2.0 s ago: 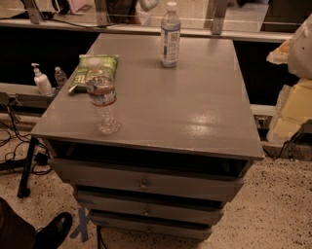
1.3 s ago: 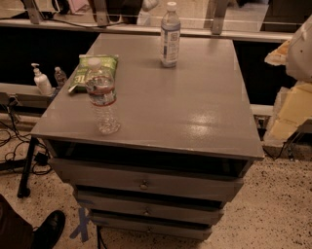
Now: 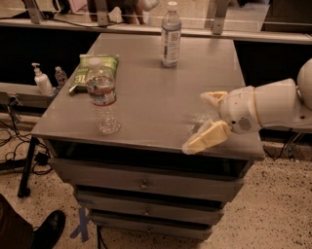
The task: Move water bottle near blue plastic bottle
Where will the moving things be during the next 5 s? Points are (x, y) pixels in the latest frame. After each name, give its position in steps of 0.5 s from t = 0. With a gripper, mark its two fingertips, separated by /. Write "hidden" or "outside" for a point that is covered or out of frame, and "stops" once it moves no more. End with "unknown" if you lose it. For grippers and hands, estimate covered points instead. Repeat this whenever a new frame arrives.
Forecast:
clear water bottle with red-trimmed label: (102, 96) (102, 96) (102, 96) (102, 96) (102, 96) (102, 96) (102, 94) (114, 88) (126, 82) (160, 71) (165, 71)
robot gripper: (186, 150)/(202, 96) (157, 139)/(178, 91) (142, 134)/(165, 87) (133, 133)/(156, 83) (102, 129)/(127, 71) (87, 122)/(110, 70) (80, 109)/(97, 77) (94, 99)/(110, 72) (107, 89)/(122, 68) (139, 77)/(159, 58) (144, 78)/(165, 58)

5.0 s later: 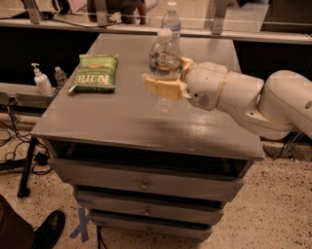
clear water bottle with red-trimmed label: (165, 71) (182, 61) (199, 50) (209, 42) (207, 37) (204, 36) (200, 34) (198, 37) (197, 40) (195, 42) (194, 42)
robot gripper: (144, 78)/(165, 58) (162, 66)/(182, 49) (179, 55)/(199, 39) (191, 45)/(210, 32) (190, 38)/(208, 28) (187, 37)/(204, 27) (185, 36)/(201, 25) (182, 39)/(198, 28) (182, 41)/(197, 31) (179, 44)/(195, 32) (177, 50)/(198, 30)

